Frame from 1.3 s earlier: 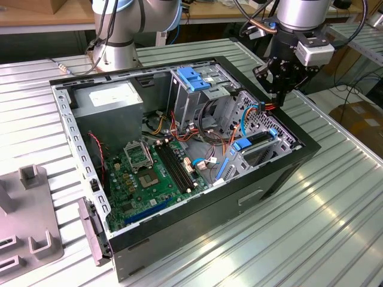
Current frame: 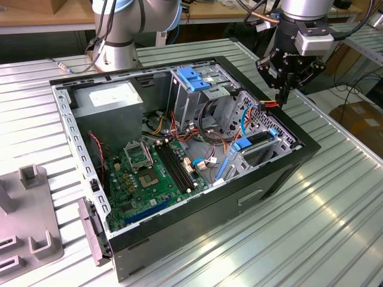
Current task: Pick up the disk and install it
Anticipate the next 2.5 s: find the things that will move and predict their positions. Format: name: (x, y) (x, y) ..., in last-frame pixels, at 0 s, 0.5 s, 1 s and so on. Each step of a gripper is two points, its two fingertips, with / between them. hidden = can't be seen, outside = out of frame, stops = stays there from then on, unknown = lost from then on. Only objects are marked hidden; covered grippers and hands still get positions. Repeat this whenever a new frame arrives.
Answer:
gripper: (279, 100)/(283, 100) (279, 101)/(283, 101) (279, 103)/(282, 103) (273, 106)/(276, 106) stops

